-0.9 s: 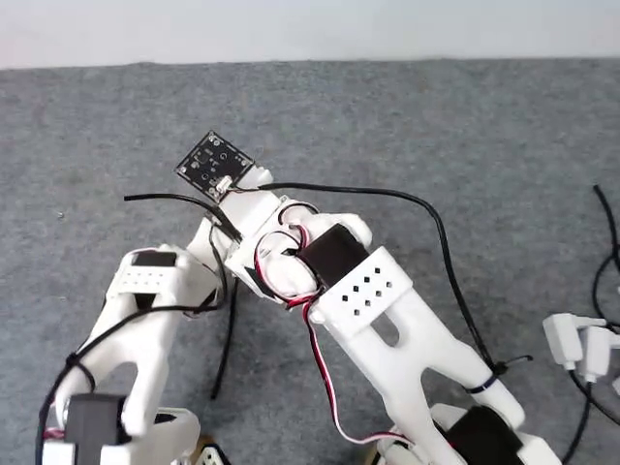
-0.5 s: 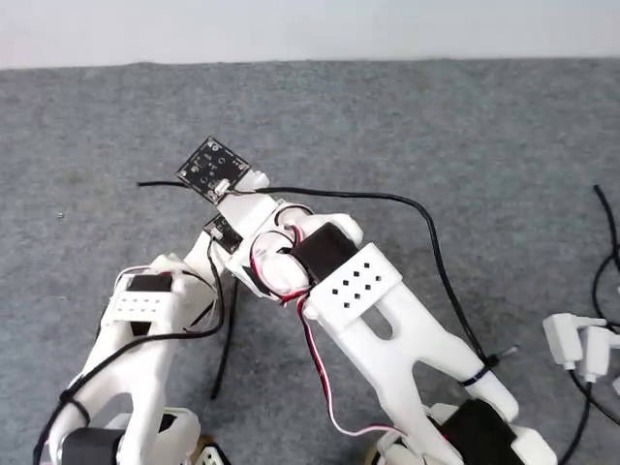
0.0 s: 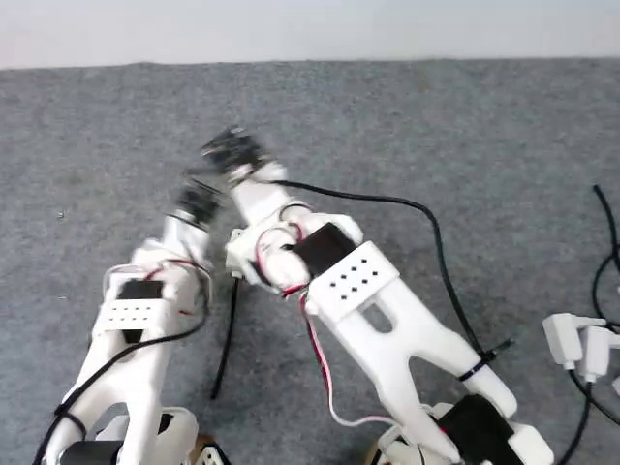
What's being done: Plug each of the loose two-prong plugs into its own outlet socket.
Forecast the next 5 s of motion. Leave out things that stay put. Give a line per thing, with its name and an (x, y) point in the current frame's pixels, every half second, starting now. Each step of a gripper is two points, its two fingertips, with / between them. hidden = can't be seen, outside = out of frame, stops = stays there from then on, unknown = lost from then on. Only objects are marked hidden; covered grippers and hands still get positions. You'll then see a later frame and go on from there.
white plug with black cord: (247, 222) (250, 222) (251, 221) (250, 221) (248, 222) (238, 229) (232, 232) (232, 227) (264, 188) (431, 134) (587, 189)
white outlet socket with black cord: (241, 254) (241, 254) (241, 254) (241, 254) (242, 256) (240, 263) (237, 267) (239, 262) (279, 227) (403, 178) hidden
left gripper: (177, 245)/(215, 261) (126, 248)/(166, 245) (126, 248)/(166, 245) (126, 248)/(166, 245) (126, 248)/(166, 245) (124, 249)/(163, 245) (103, 254)/(133, 239) (90, 258)/(115, 237) (91, 257)/(117, 236) (103, 252)/(131, 233) (113, 252)/(144, 237)
right gripper: (239, 227)/(259, 215) (243, 225)/(270, 214) (246, 229)/(282, 221) (245, 230)/(280, 223) (242, 232)/(275, 225) (232, 239)/(262, 229) (223, 254)/(251, 238) (226, 253)/(247, 238) (262, 218)/(284, 206) (421, 171)/(447, 166) (567, 208)/(591, 218)

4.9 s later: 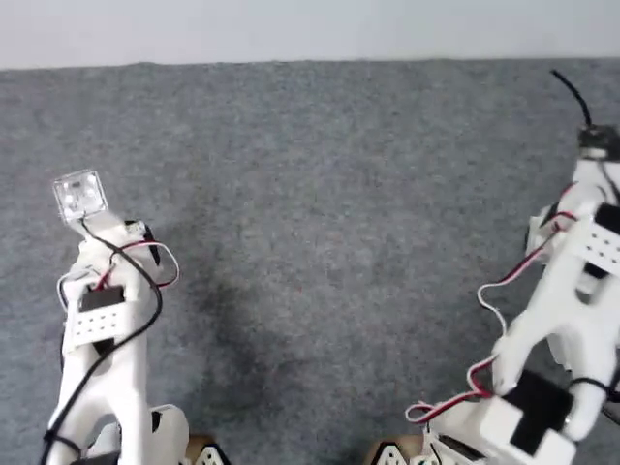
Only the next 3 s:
white plug with black cord: (584, 177) (600, 237) (595, 246) (590, 255) stops
left gripper: (113, 251)/(144, 235) (110, 256)/(140, 242) (113, 277)/(140, 262) (115, 297)/(140, 282) (144, 320)/(169, 314) (151, 332)/(174, 329) (151, 332)/(174, 329)
right gripper: (564, 199)/(589, 207) (578, 247)/(597, 263) (550, 263)/(573, 277) (521, 278)/(548, 291) (463, 313)/(491, 316) (448, 331)/(472, 329) (449, 329)/(471, 327)

